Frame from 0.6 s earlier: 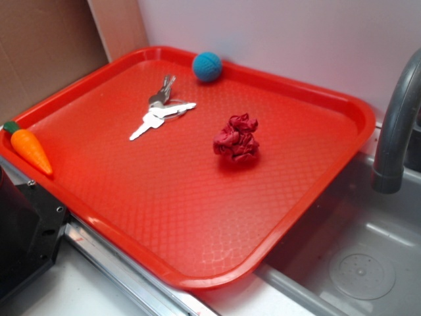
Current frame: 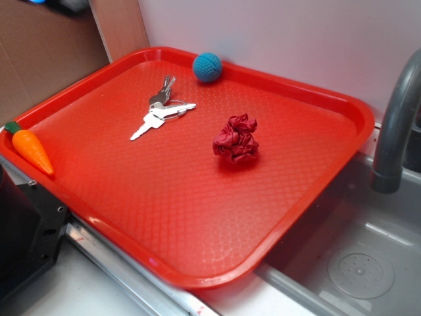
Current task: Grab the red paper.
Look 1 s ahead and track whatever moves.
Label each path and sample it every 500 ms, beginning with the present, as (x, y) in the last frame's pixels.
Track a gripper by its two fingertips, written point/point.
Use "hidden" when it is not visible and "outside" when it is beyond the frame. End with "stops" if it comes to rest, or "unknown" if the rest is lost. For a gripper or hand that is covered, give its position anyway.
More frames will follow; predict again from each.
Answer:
robot's right gripper: outside/(65, 5) (187, 75)/(218, 88) (230, 136)/(255, 156)

